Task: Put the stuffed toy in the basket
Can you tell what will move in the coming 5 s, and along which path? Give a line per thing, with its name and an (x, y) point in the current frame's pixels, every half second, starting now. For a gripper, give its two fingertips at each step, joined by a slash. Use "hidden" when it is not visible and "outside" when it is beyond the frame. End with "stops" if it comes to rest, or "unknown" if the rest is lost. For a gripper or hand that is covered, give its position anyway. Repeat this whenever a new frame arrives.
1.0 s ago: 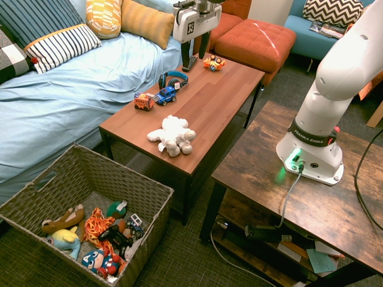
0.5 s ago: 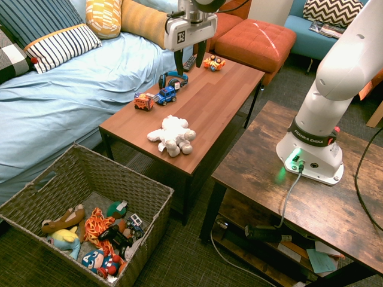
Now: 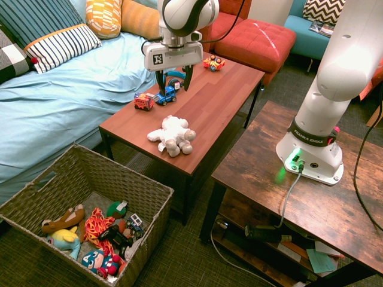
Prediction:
white stuffed unicorn: (173, 136) (173, 136) (174, 136) (173, 137) (173, 138) (171, 138) (166, 132) (150, 123) (121, 132) (88, 169) (86, 183)
gripper: (185, 89)/(166, 94) (183, 108)/(163, 113) (183, 121)/(164, 126) (185, 127)/(166, 133) (184, 129)/(166, 136) (178, 131)/(167, 135) (170, 129)/(165, 131) (154, 107)/(151, 109) (121, 115)/(118, 117) (84, 154)/(80, 157) (82, 170)/(78, 173)

